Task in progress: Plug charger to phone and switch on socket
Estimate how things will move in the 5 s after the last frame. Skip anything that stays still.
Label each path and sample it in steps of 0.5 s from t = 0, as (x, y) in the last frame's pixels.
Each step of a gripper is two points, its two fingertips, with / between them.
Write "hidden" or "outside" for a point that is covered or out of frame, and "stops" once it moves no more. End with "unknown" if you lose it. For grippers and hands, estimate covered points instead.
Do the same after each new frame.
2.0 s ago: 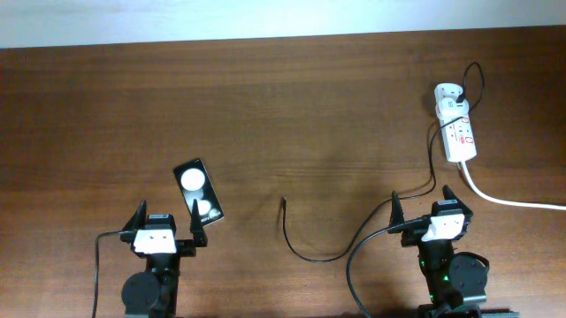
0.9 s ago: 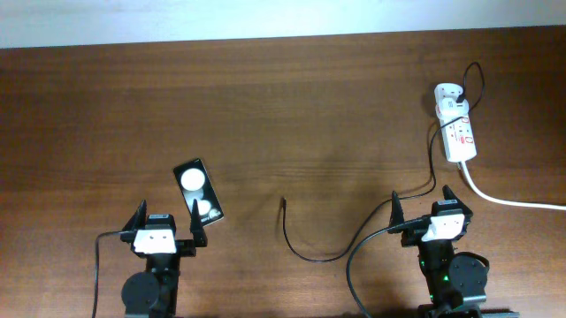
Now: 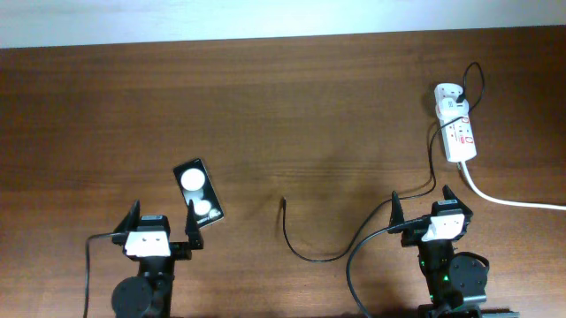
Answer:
robot's left gripper: (140, 202)/(190, 201) (142, 165)/(191, 165) (167, 166)/(200, 167) (162, 169)/(205, 160) (170, 180)/(209, 164) (175, 187)/(212, 170) (178, 193)/(215, 176) (179, 203)/(215, 185) stops

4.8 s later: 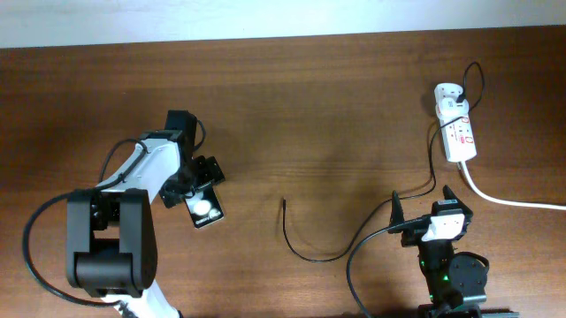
black smartphone: (198, 193) (198, 193) (198, 193) (197, 193) (198, 186) (221, 170) (262, 152) (268, 144) (265, 140) stops
robot's left gripper: (181, 202)/(216, 184) (185, 200)/(212, 186) (182, 201)/(216, 184) (185, 199)/(212, 185) (185, 198)/(211, 185) (188, 189)/(214, 175) (258, 163)/(268, 141) (264, 152)/(263, 118) stops

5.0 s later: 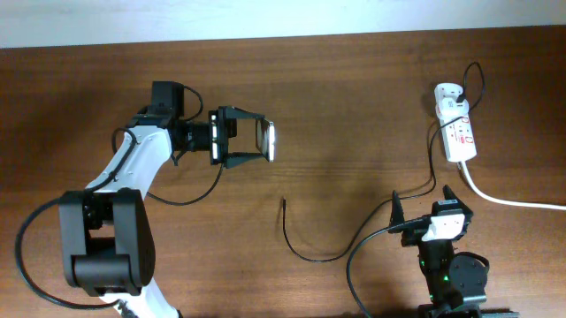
black smartphone: (265, 139) (265, 131) (264, 123) (263, 116) (285, 120) (313, 125) (322, 126) (327, 125) (336, 118) (362, 101) (349, 92)
robot's left gripper: (264, 152)/(263, 117) (264, 149)/(263, 115) (264, 142)/(263, 109) (260, 127)/(260, 97) (279, 133)/(285, 104) (307, 137)/(314, 108) (322, 141)/(329, 112) (320, 139)/(327, 110) (321, 134)/(328, 104) (319, 139)/(329, 98) (286, 104)/(289, 66)
robot's right gripper: (396, 192)/(443, 187) (399, 182)/(449, 175) (361, 131)/(400, 115) (347, 131)/(379, 111) (301, 144)/(328, 124) (305, 144)/(335, 131) (310, 138)/(337, 132) (316, 138)/(333, 135) (326, 135)/(331, 134) (346, 123)/(347, 123) (354, 96)/(354, 97)

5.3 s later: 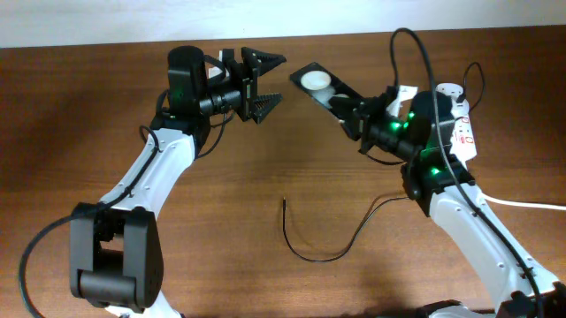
black smartphone: (328, 91) (293, 96) (293, 98) (277, 101) (249, 104) (220, 106) (212, 102) (212, 101) (212, 101) (209, 100) (206, 99)
robot's left gripper: (280, 94)/(283, 58) (280, 89)/(283, 59) (286, 83)/(288, 69) (286, 76)/(286, 75) (230, 68)/(230, 68) (215, 73)/(215, 73) (212, 68)/(212, 68) stops
robot's right gripper: (333, 102)/(333, 103) (296, 107)/(296, 108) (293, 109)/(293, 109) (294, 103)/(293, 118) (289, 95)/(296, 126) (292, 188)/(324, 192) (288, 217)/(322, 218) (275, 212)/(306, 211) (280, 210)/(303, 211) (279, 207)/(296, 207) (288, 214)/(288, 214)

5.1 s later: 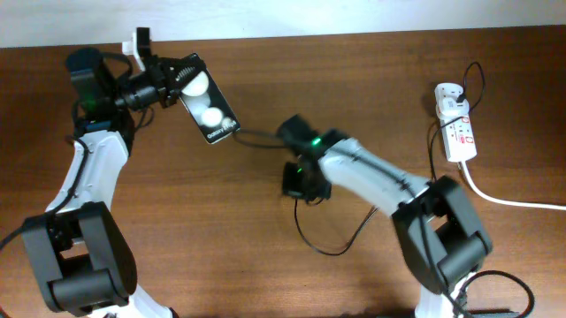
black smartphone: (205, 99) (202, 99) (225, 86) (217, 77) (218, 76) (219, 75) (219, 73) (220, 72) (222, 74) (224, 76) (223, 81)
black charger cable: (397, 195) (387, 178) (380, 167) (376, 162) stops
robot's left gripper: (207, 66)/(207, 66) (205, 69)/(205, 69) (229, 51)/(229, 51) (205, 42)/(205, 42) (210, 43)/(210, 43) (206, 38)/(206, 38) (209, 37)/(209, 37) (210, 38)/(210, 37) (212, 38)/(212, 38) (218, 43)/(218, 42) (226, 46)/(226, 46)
robot's right gripper: (293, 200)/(293, 200) (266, 166)/(266, 166) (258, 143)/(258, 143) (254, 128)/(254, 128) (252, 123)/(252, 123) (252, 119)/(252, 119) (251, 116)/(251, 116) (251, 117)/(251, 117) stops

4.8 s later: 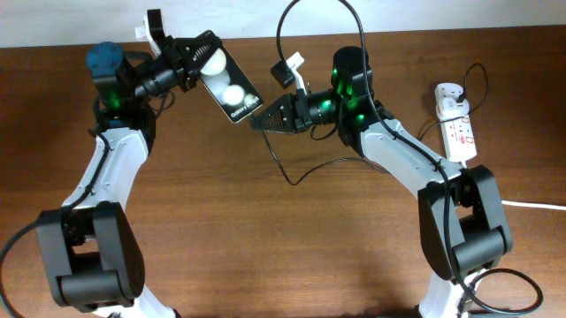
black smartphone: (225, 78) (218, 86) (219, 90) (245, 105) (243, 102) (242, 101) (242, 107) (253, 123) (264, 139) (275, 147) (279, 149)
black charger cable: (377, 161) (373, 163) (371, 166) (377, 170) (377, 169) (377, 171) (376, 177) (376, 182) (377, 187) (378, 192) (374, 185)
robot's left gripper: (221, 44)/(221, 43) (218, 51)/(218, 51) (219, 55)/(219, 55) (246, 72)/(246, 71) (244, 68)/(244, 68) (241, 67)/(242, 67) (236, 66)/(236, 66) (247, 89)/(247, 89) (262, 111)/(263, 111) (281, 121)/(282, 121) (283, 122)/(284, 122)
robot's right gripper: (253, 124)/(253, 124) (249, 112)/(252, 118) (313, 111)/(335, 126) (350, 88)/(388, 94) (325, 167)/(361, 169) (322, 160)/(357, 162) (327, 182)/(363, 185) (324, 180)/(360, 183) (322, 182)/(358, 186) (325, 193)/(361, 197) (317, 171)/(351, 174)

